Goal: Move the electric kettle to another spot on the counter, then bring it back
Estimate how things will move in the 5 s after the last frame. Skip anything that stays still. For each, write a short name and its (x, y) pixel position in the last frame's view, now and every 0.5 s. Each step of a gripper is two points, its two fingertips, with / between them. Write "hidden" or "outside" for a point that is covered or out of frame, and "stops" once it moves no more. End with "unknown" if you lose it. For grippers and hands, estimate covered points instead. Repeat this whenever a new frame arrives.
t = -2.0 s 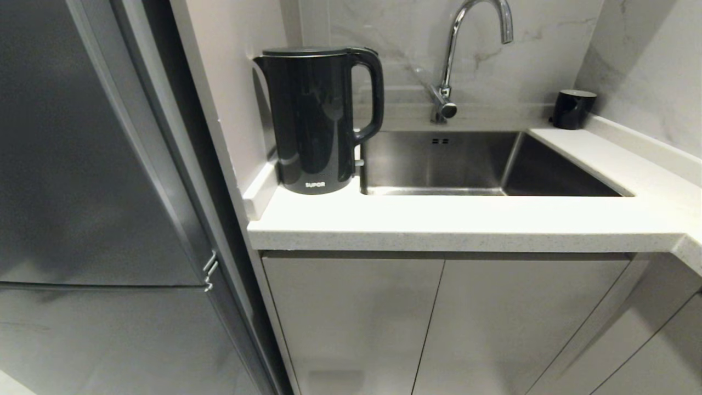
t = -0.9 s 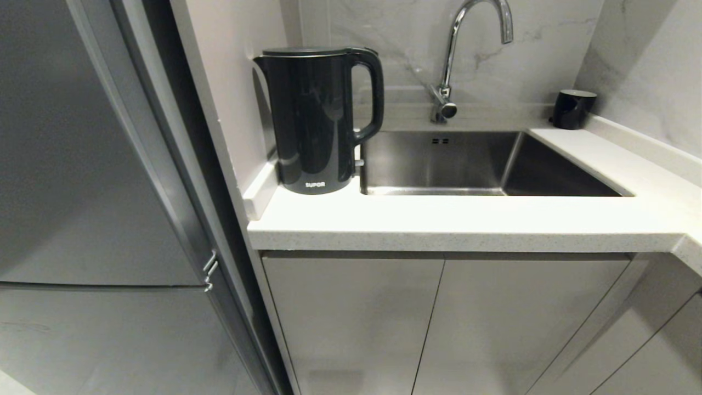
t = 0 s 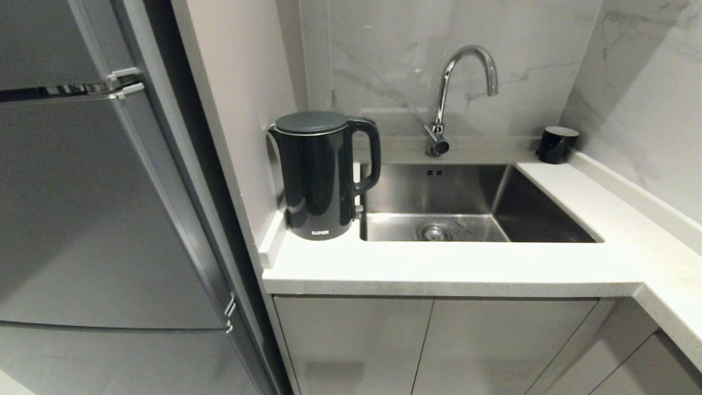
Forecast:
black electric kettle: (321, 173) (323, 198) (325, 223) (326, 231) (327, 240) (324, 241) (299, 249) (213, 275) (126, 302) (68, 320) (68, 320)

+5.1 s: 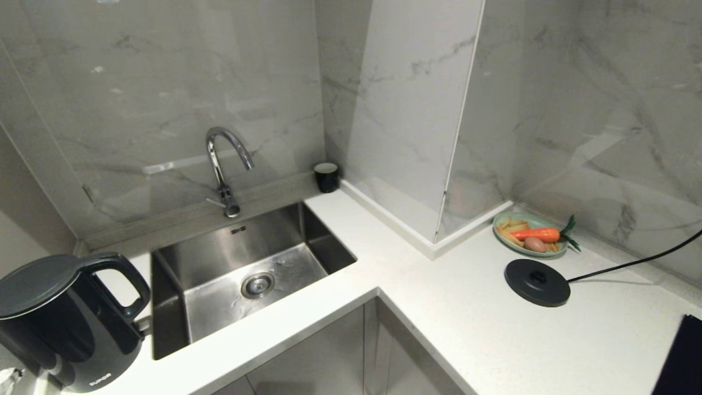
robot's left gripper: (13, 369)/(15, 369) (114, 364)/(116, 363) (144, 347)/(146, 346) (158, 310)/(160, 309) (130, 321)/(148, 315) (119, 319)/(166, 303) (123, 302)/(176, 283) (124, 302)/(180, 283) (123, 286)/(179, 268) (118, 274)/(174, 256) (112, 268)/(168, 250)

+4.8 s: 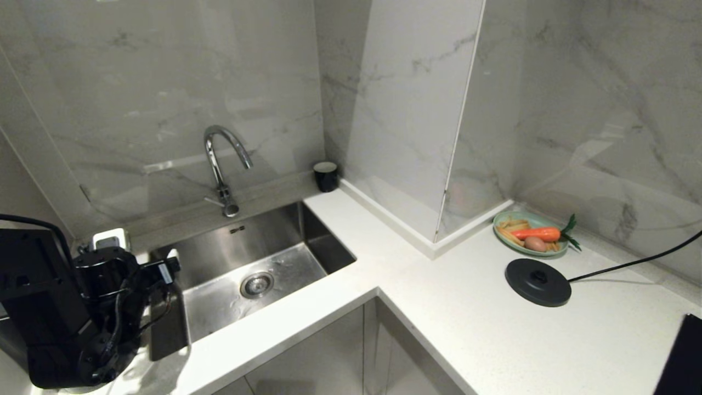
black electric kettle: (68, 320) (68, 320) (68, 320) (68, 320) (67, 320) (67, 320) (71, 317) (84, 308) (96, 300) (99, 292) (104, 277)
robot's left gripper: (114, 270)/(170, 252) (111, 268)/(167, 250) (110, 269)/(166, 251) (109, 270)/(166, 252) (105, 271)/(162, 253) (105, 274)/(156, 257) (126, 269)/(138, 266) (129, 264)/(140, 261) (139, 253)/(150, 249) (138, 248)/(150, 245) (147, 232)/(159, 229)

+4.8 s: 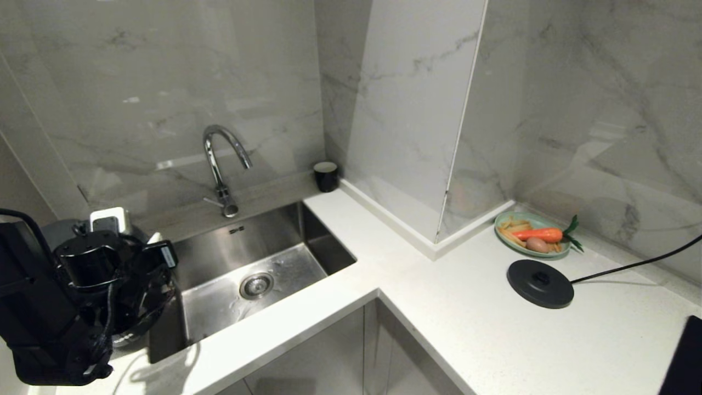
black electric kettle: (101, 284) (108, 267) (116, 264) (124, 262) (132, 261) (131, 260) (130, 258) (134, 257) (138, 256) (144, 255) (156, 258)
robot's left gripper: (140, 238)/(153, 235) (157, 224)/(170, 222) (184, 225)/(196, 223) (193, 224)/(206, 223) (192, 224)/(204, 223) (193, 222)/(205, 221) (195, 219)/(208, 218) (198, 217)/(211, 217) (202, 218)/(214, 217) (206, 219)/(218, 218) (209, 219)/(221, 219)

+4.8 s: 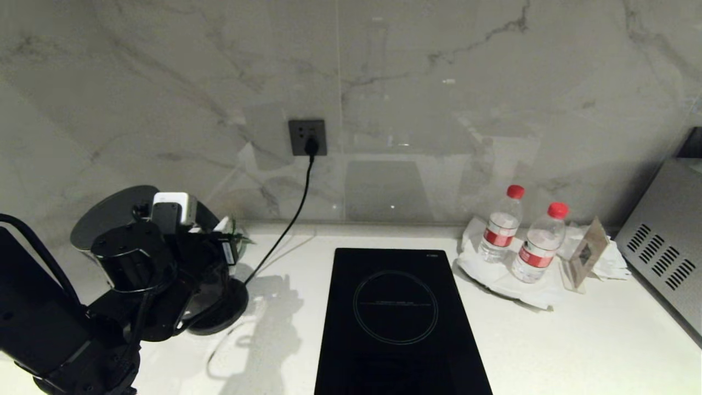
black electric kettle: (148, 255) (168, 263) (189, 271) (204, 266) (210, 264) (206, 265) stops
robot's left gripper: (208, 218)/(220, 218) (215, 228)/(227, 227) (236, 241)/(247, 241) (255, 239)/(266, 240) (259, 238)/(270, 238) (251, 237)/(262, 237) (253, 245)/(263, 246) (260, 244)/(271, 245) (256, 244)/(266, 244) stops

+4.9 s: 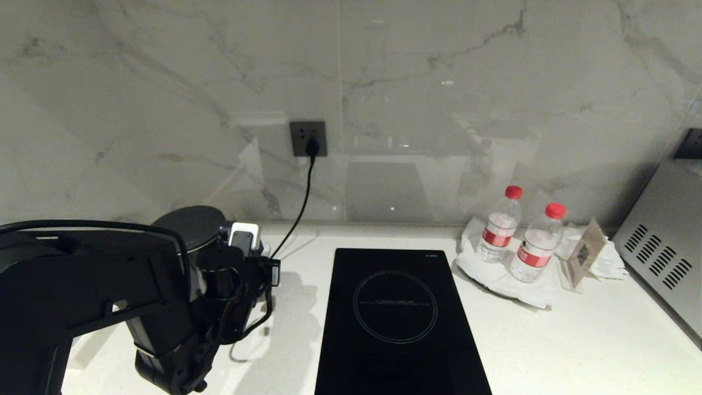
robot's left gripper: (252, 245)/(263, 246) (245, 243)/(273, 244) (232, 258)/(275, 260) (233, 277)/(284, 281) (242, 296)/(294, 300) (277, 296)/(286, 296) (292, 299)/(293, 299) (276, 287)/(278, 286) (262, 286)/(264, 286) (257, 287)/(259, 287) (261, 292)/(263, 292)

